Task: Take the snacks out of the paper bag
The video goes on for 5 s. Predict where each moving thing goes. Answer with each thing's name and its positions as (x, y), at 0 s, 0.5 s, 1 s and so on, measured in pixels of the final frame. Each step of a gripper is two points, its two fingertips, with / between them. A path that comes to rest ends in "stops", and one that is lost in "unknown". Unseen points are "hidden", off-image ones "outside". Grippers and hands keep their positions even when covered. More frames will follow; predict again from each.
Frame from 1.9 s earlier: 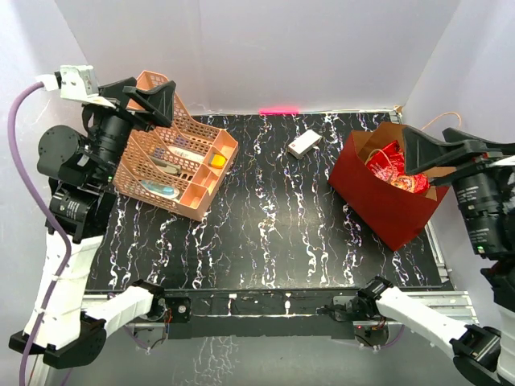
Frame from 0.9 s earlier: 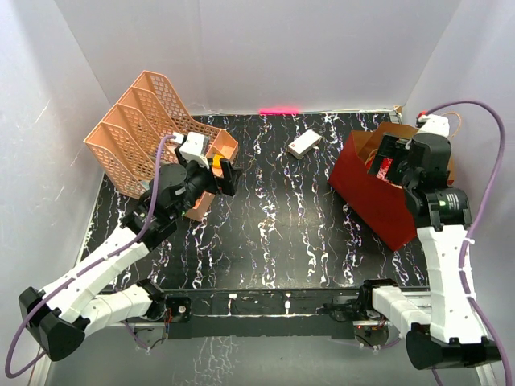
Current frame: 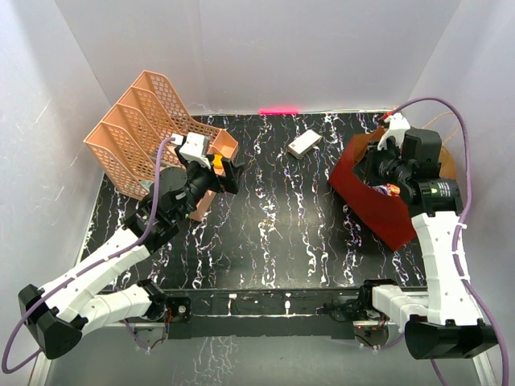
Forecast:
red paper bag: (391, 185) (375, 193) (318, 201) (315, 201) (315, 201) (313, 201) (306, 201) (296, 203) (279, 199) (264, 197) (258, 199)
red cookie packet: (391, 180) (366, 183) (312, 199) (313, 198) (315, 198) (314, 197) (310, 199) (302, 199) (285, 196) (269, 195) (263, 196)
robot's left gripper: (214, 155)/(244, 164) (213, 155)/(244, 163) (196, 156)/(228, 156) (205, 169)/(234, 162) (258, 182)/(279, 177) (274, 183)/(285, 179) (267, 171)/(267, 171) (243, 160)/(244, 160) (224, 153)/(225, 153) (211, 149)/(212, 149) (230, 146)/(231, 147)
robot's right gripper: (351, 168)/(354, 168) (295, 179)/(297, 179) (229, 185)/(231, 184) (244, 171)/(273, 160) (316, 164)/(348, 158) (318, 171)/(351, 167) (305, 179)/(338, 174) (280, 205)/(300, 198) (251, 215)/(267, 207) (204, 230)/(221, 217) (234, 205)/(259, 194)

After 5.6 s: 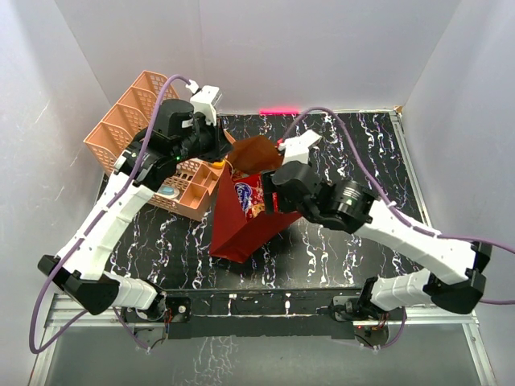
red paper bag: (252, 201) (252, 200) (244, 199) (235, 205) (235, 206) (236, 206) (235, 205) (234, 205) (233, 204) (236, 206) (239, 207)
red cookie packet: (257, 198) (257, 197) (248, 196) (241, 208) (237, 210) (238, 209) (237, 208) (236, 208) (235, 207) (240, 205) (243, 200)
robot's left gripper: (232, 147)/(233, 147) (222, 144)/(223, 145) (209, 146)/(211, 146) (210, 136)/(212, 137) (224, 147)/(225, 147) (228, 151)/(230, 151) (232, 153)/(233, 153) (229, 152)/(231, 152) (226, 152)/(227, 153) stops
robot's right gripper: (263, 198)/(288, 192) (229, 215)/(245, 206) (198, 225)/(213, 217) (189, 223)/(205, 216) (241, 215)/(268, 205) (261, 199)/(286, 189) (254, 200)/(275, 188) (256, 203)/(265, 199) (251, 201)/(254, 200) (245, 193)/(247, 192) (245, 174)/(248, 173)

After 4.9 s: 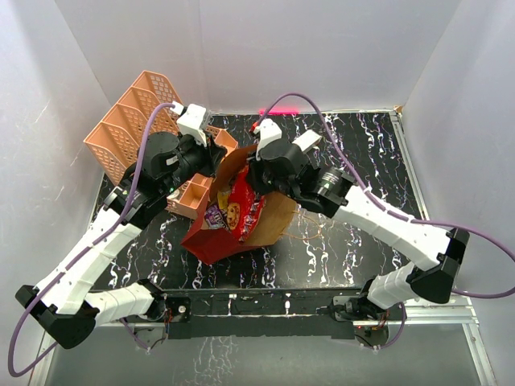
red cookie packet: (245, 203) (271, 158) (344, 148) (375, 157) (396, 169) (389, 206) (389, 218) (384, 224) (383, 228) (386, 227) (387, 226)
robot's left gripper: (226, 149)/(227, 149) (222, 148)/(223, 148) (221, 148)/(222, 148) (225, 149)/(226, 150) (228, 151)/(229, 152) (233, 154)/(234, 155) (234, 161)/(235, 161) (231, 164)/(233, 164) (232, 156)/(234, 156) (244, 146)/(245, 146) (252, 161)/(253, 161)
robot's right gripper: (245, 177)/(247, 176) (272, 135)/(274, 135) (352, 122)/(356, 122) (391, 136)/(394, 137) (405, 168)/(406, 170) (405, 224)/(406, 226) (399, 238)/(400, 242) (399, 218)/(404, 243) (339, 194)/(363, 202) (295, 185)/(312, 190) (261, 226)/(276, 226)

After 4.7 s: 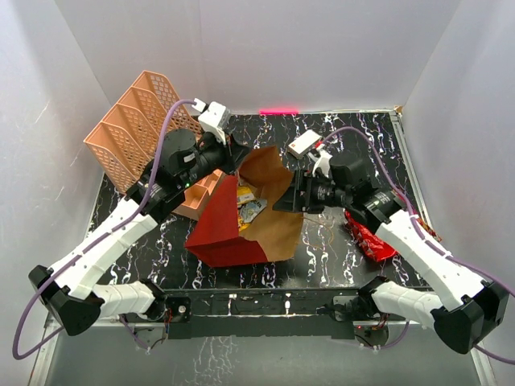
red paper bag: (246, 213) (244, 214) (240, 231) (242, 238) (245, 245) (246, 245) (245, 246) (245, 246) (245, 241) (247, 233) (260, 221)
small silver snack packet: (253, 210) (252, 211) hidden hidden (253, 236) hidden (254, 237) hidden hidden hidden hidden
robot's left gripper: (251, 148)/(252, 148) (252, 163)/(252, 164) (251, 173)/(251, 173) (263, 191)/(263, 191) (267, 195)/(267, 196) (264, 197)/(264, 198) (264, 197)/(264, 198) (263, 196)/(263, 197) (254, 182)/(255, 183) (266, 164)/(266, 165) (285, 150)/(285, 150)
robot's right gripper: (273, 206)/(288, 207) (234, 254)/(250, 249) (206, 266)/(222, 259) (242, 253)/(261, 247) (246, 257)/(266, 246) (248, 262)/(257, 237) (266, 256)/(260, 232) (267, 249)/(257, 229) (259, 240)/(254, 227) (260, 222)/(259, 220) (270, 209)/(270, 207)

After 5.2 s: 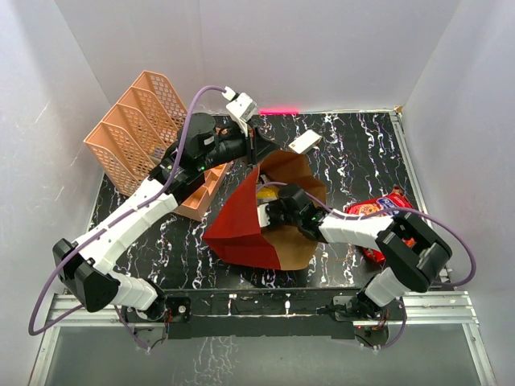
red paper bag: (266, 216) (254, 215) (242, 217) (242, 220) (242, 222) (242, 222) (243, 218) stops
small silver snack packet: hidden hidden hidden hidden (241, 229) (256, 218) (295, 174) (326, 158) (354, 148) (369, 169) (371, 185)
robot's left gripper: (279, 145)/(280, 145) (270, 154)/(271, 155) (260, 161)/(261, 162) (260, 179)/(260, 180) (257, 187)/(257, 188) (260, 192)/(260, 193) (260, 190)/(260, 191) (262, 194)/(262, 195) (265, 205)/(266, 205) (270, 212)/(270, 213) (264, 199)/(265, 199)
robot's right gripper: (264, 208)/(264, 205) (240, 200)/(240, 197) (210, 216)/(210, 214) (228, 220)/(228, 218) (246, 229)/(246, 226) (263, 222)/(263, 219) (299, 176)/(302, 174) (336, 137)/(339, 137) (359, 147)/(361, 149) (376, 167)/(377, 169) (377, 180)/(384, 188)

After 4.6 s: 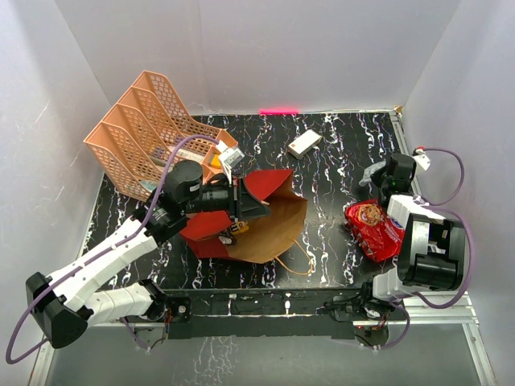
red paper bag: (245, 219) (246, 221) (247, 223) (248, 223) (247, 228) (245, 237) (244, 237) (243, 237) (237, 232) stops
small silver snack packet: (372, 173) (371, 185) hidden hidden (376, 187) stops
robot's left gripper: (270, 211)/(271, 211) (264, 198)/(264, 199) (262, 196)/(263, 196) (261, 197)/(262, 198) (261, 193)/(262, 194) (261, 190)/(262, 191) (261, 189)/(261, 190) (262, 187)/(263, 188) (262, 189)/(262, 189) (258, 188)/(259, 189) (255, 187)/(255, 187)
robot's right gripper: (377, 171)/(378, 173) (376, 182)/(387, 193) (339, 156)/(361, 161) (288, 197)/(301, 171) (279, 234)/(277, 212) (256, 247)/(254, 225) (252, 232)/(253, 209) (251, 231)/(254, 208) (241, 217)/(246, 198) (246, 202)/(248, 197) (245, 206)/(246, 202)

